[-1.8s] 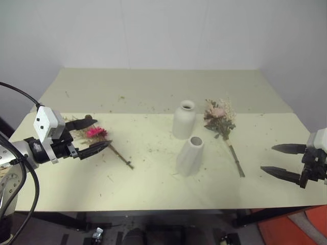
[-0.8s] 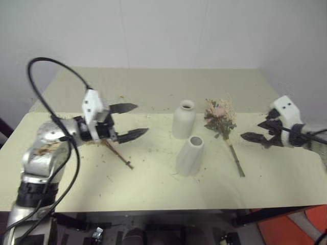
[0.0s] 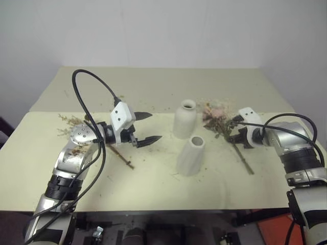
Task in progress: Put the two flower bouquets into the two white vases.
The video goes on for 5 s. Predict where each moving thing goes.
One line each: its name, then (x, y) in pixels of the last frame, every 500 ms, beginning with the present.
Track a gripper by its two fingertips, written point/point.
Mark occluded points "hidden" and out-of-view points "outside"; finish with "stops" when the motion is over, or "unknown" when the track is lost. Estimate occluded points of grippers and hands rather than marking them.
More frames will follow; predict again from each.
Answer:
pale pink rose bouquet: (223, 127) (221, 86) (220, 45) (214, 23) (204, 31) (196, 45) (188, 58) (185, 66) (186, 67) stops
left gripper: (153, 115)/(162, 136) (146, 112)/(156, 133) (138, 109)/(151, 129) (133, 108)/(146, 128) (130, 109)/(144, 129) (128, 109)/(143, 129) (125, 110)/(141, 128) (115, 109)/(135, 121) (105, 122)/(125, 125) (96, 139)/(114, 132) (106, 144)/(115, 138)
right gripper: (227, 129)/(225, 139) (221, 96)/(218, 103) (215, 63)/(212, 66) (207, 46)/(203, 47) (197, 59)/(193, 60) (190, 77)/(186, 79) (195, 89)/(185, 93) (216, 98)/(204, 110) (219, 104)/(210, 122) (217, 110)/(213, 134) (221, 111)/(216, 136)

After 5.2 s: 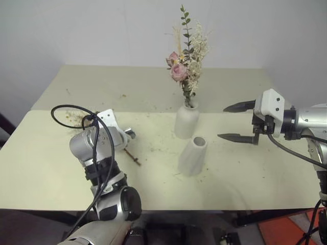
magenta flower and dried grass bouquet: (101, 132) (114, 129) (111, 79) (137, 26) (179, 41) (191, 47) (201, 56) (217, 69) (221, 78) (230, 96) (233, 112)
left gripper: (110, 143)/(117, 139) (119, 142)/(123, 141) (121, 100)/(125, 99) (149, 52)/(152, 53) (184, 74)/(187, 76) (196, 81)/(199, 82) (203, 91)/(206, 92) (210, 107)/(213, 109) (207, 121)/(211, 123) (199, 125)/(203, 136) (172, 124)/(174, 144)
right gripper: (223, 110)/(217, 135) (225, 111)/(219, 135) (239, 114)/(232, 140) (258, 125)/(249, 153) (266, 132)/(255, 159) (272, 138)/(260, 165) (275, 135)/(261, 162) (280, 130)/(263, 156) (280, 128)/(263, 154) (277, 135)/(263, 163) (280, 134)/(266, 162)

